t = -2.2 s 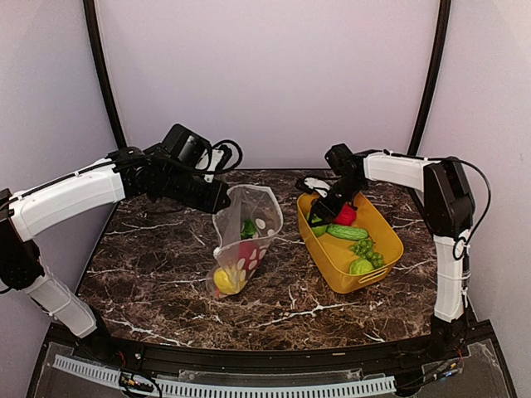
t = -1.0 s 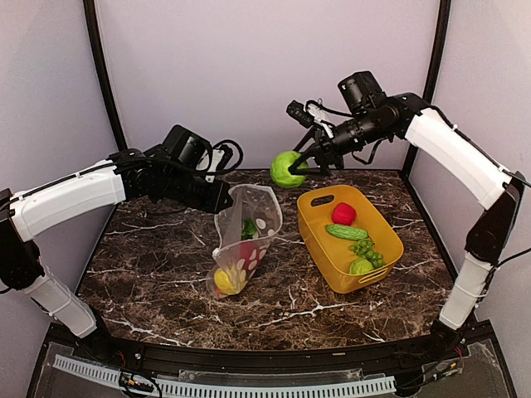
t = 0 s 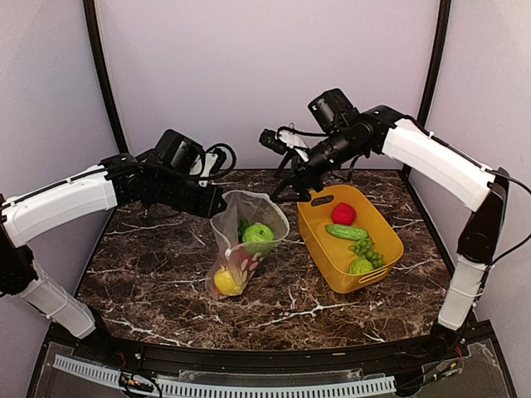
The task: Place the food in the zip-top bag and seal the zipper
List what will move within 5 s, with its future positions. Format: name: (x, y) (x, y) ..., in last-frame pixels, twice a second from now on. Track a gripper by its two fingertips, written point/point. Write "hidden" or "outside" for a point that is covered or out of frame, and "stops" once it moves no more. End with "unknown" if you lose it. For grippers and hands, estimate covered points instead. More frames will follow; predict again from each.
clear dotted zip-top bag: (245, 240) (226, 230) (225, 240) (224, 239) (225, 240) (225, 240) (225, 241) (240, 238) (262, 237) (269, 235) (260, 235)
green apple: (258, 238) (234, 245) (232, 255) (231, 255) (231, 255) (231, 257) (232, 258) (248, 254) (272, 252) (280, 251) (274, 246)
light green pear: (361, 269) (361, 269) (361, 269) (361, 269) (361, 269) (362, 269) (354, 251) (337, 211) (314, 197) (287, 219) (285, 216)
robot's left gripper: (224, 206)/(225, 206) (219, 196)/(219, 196) (221, 201)/(222, 201) (221, 201)/(221, 201) (221, 203)/(222, 203) (223, 205)/(223, 205) (224, 206)/(224, 206) (243, 205)/(243, 205) (270, 193)/(270, 193) (268, 196)/(268, 196) (264, 202)/(264, 202)
robot's right gripper: (273, 199)/(277, 178) (326, 192)/(333, 173) (347, 227)/(350, 208) (362, 255)/(363, 237) (363, 273)/(361, 254) (363, 276)/(360, 261) (356, 253)/(354, 238) (341, 208)/(339, 194) (315, 192)/(311, 177) (289, 227)/(289, 208) (288, 221)/(292, 202)

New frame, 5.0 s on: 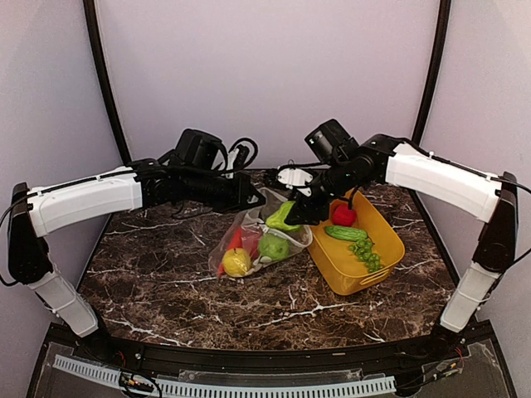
clear dotted zip-top bag: (260, 235) (260, 239) (258, 241) (259, 239) (258, 238) (253, 240) (250, 238) (251, 243) (251, 243) (257, 236) (258, 238)
green apple: (274, 245) (270, 257) (269, 256) (272, 256) (274, 256) (270, 259) (266, 245) (267, 249) (268, 252) (262, 259) (262, 262)
light green pear: (285, 216) (293, 211) (280, 227) (256, 236) (237, 244) (235, 245) (234, 246) (236, 254) (237, 252) (242, 237) (244, 240)
robot's left gripper: (264, 202)/(264, 202) (261, 199)/(261, 199) (260, 199)/(260, 199) (256, 192)/(257, 192) (252, 199)/(252, 199) (252, 201)/(252, 201) (248, 201)/(262, 200) (237, 211)/(247, 212) (241, 210)/(242, 210) (247, 207)/(248, 207) (251, 211)/(251, 211)
robot's right gripper: (288, 221)/(292, 202) (302, 221)/(305, 201) (284, 232)/(285, 211) (266, 226)/(268, 196) (305, 262)/(296, 235) (291, 266)/(288, 254) (273, 241)/(273, 240) (269, 241)/(269, 241) (269, 247)/(267, 235) (323, 186)/(323, 173) (342, 193)/(346, 185)

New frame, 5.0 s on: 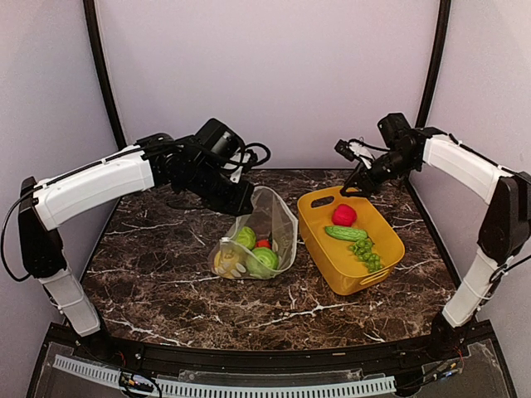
clear dotted zip-top bag: (258, 238) (260, 238) (258, 241) (259, 242) (263, 241) (271, 239) (274, 238) stops
green apple: (262, 262) (264, 262) (263, 263) (264, 264) (269, 265) (278, 265) (280, 263) (282, 260) (281, 259) (278, 258) (275, 258)
light green pear: (244, 240) (246, 240) (244, 241) (244, 241) (249, 241) (258, 241) (262, 240) (265, 236) stops
bunch of green grapes: (367, 255) (367, 255) (367, 256) (368, 256) (361, 239) (343, 195) (323, 188) (303, 207) (293, 221) (286, 224) (283, 235)
robot's left gripper: (251, 211)/(251, 211) (254, 212)/(254, 212) (250, 214)/(250, 214) (249, 215)/(250, 215) (252, 213)/(252, 213) (265, 207)/(265, 207) (273, 204)/(274, 204) (272, 203)/(273, 203) (270, 200)/(270, 200) stops
robot's right gripper: (342, 193)/(346, 185) (351, 233)/(356, 225) (353, 247)/(357, 236) (355, 253)/(358, 245) (354, 233)/(354, 232) (333, 167)/(333, 167) (322, 157)/(322, 156) (292, 183)/(292, 183) (283, 207)/(283, 206) (277, 203)/(277, 202) (275, 213)/(276, 196)

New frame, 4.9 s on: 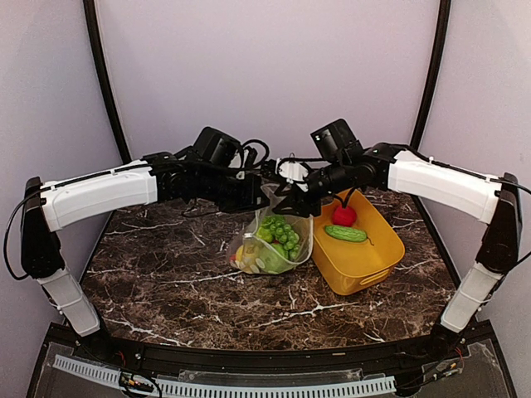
clear dotted zip-top bag: (273, 235) (274, 235) (273, 235) (270, 234) (257, 245) (253, 247) (251, 247) stops
green apple: (275, 258) (275, 258) (275, 258) (275, 255) (262, 260) (259, 263) (258, 263) (251, 265) stops
light green pear: (264, 234) (264, 234) (264, 234) (264, 233) (243, 251) (238, 255) (238, 255) (239, 250) stops
bunch of green grapes: (282, 235) (285, 235) (285, 235) (283, 231) (271, 241) (267, 241) stops
robot's left gripper: (268, 203)/(268, 203) (268, 204)/(268, 204) (268, 203)/(268, 203) (265, 207)/(266, 207) (255, 208)/(255, 208) (237, 216)/(246, 218) (227, 222)/(229, 223) (227, 220)/(228, 220) (230, 220)/(230, 220) stops
robot's right gripper: (274, 212)/(276, 195) (289, 227)/(287, 210) (304, 278)/(298, 261) (295, 259)/(295, 258) (282, 246)/(281, 246) (280, 251)/(279, 249) (276, 249)/(276, 248) (289, 244)/(285, 226) (340, 205)/(342, 194) (351, 228)/(354, 220) (352, 240)/(356, 228)

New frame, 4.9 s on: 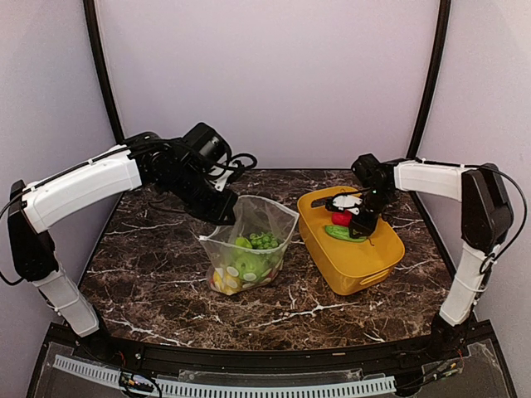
clear dotted zip-top bag: (249, 245) (249, 245) (249, 245) (249, 245) (249, 245) (249, 245) (247, 245) (243, 240) (239, 235) (234, 238) (230, 238)
green apple: (250, 265) (250, 265) (250, 265) (250, 265) (250, 265) (250, 265) (250, 265) (244, 262) (237, 258) (227, 256) (224, 257)
light green pear: (241, 250) (241, 250) (241, 250) (241, 250) (241, 250) (241, 250) (241, 250) (236, 242) (230, 234) (226, 231) (224, 231)
bunch of green grapes: (264, 244) (264, 244) (264, 244) (264, 244) (264, 244) (264, 244) (263, 243) (261, 244) (259, 245) (251, 252) (247, 242)
bumpy green cucumber: (346, 233) (346, 235) (347, 222) (324, 191) (292, 198) (257, 203) (249, 211) (247, 218) (245, 224) (242, 231) (244, 241)
robot's left gripper: (233, 222)/(233, 222) (234, 223)/(234, 223) (234, 224)/(234, 224) (234, 223)/(235, 223) (235, 224)/(235, 224) (235, 223)/(236, 223) (231, 222)/(232, 222) (230, 222)/(231, 222) (227, 199)/(227, 199) (230, 208)/(232, 209) (227, 212)/(228, 212)
robot's right gripper: (352, 236)/(356, 225) (352, 242)/(356, 230) (357, 232)/(361, 223) (333, 201)/(334, 189) (309, 211)/(306, 197) (269, 218)/(265, 204) (260, 226)/(255, 211) (269, 245)/(264, 224) (284, 224)/(279, 197) (266, 270)/(255, 243) (264, 288)/(256, 264)

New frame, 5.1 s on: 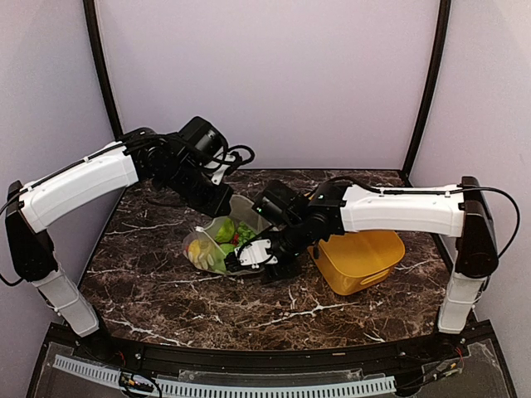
clear dotted zip-top bag: (229, 238) (226, 237) (223, 244) (218, 251) (217, 252) (219, 251) (219, 252) stops
green apple: (224, 257) (222, 257) (221, 262) (211, 270) (208, 272) (208, 272) (207, 273) stops
light green pear: (224, 231) (217, 236) (217, 249) (217, 253) stops
bunch of green grapes: (246, 240) (246, 246) (244, 253) (242, 261) stops
bumpy green cucumber: (244, 243) (236, 241) (226, 240) (218, 249) (216, 251) (216, 251) (214, 253) (214, 254) stops
robot's left gripper: (227, 212)/(229, 212) (219, 216)/(227, 219) (208, 213)/(209, 213) (207, 215)/(207, 215) (209, 215)/(209, 215) (210, 217)/(211, 217) (209, 217)/(209, 217) (212, 221)/(212, 221) (214, 222)/(215, 222) stops
robot's right gripper: (263, 284)/(257, 265) (250, 253)/(250, 253) (242, 250)/(242, 250) (219, 257)/(219, 255) (239, 267)/(233, 247) (308, 209)/(307, 190) (333, 205)/(340, 188) (335, 207)/(344, 192) (338, 216)/(347, 201) (338, 221)/(348, 206) (337, 223)/(348, 208)

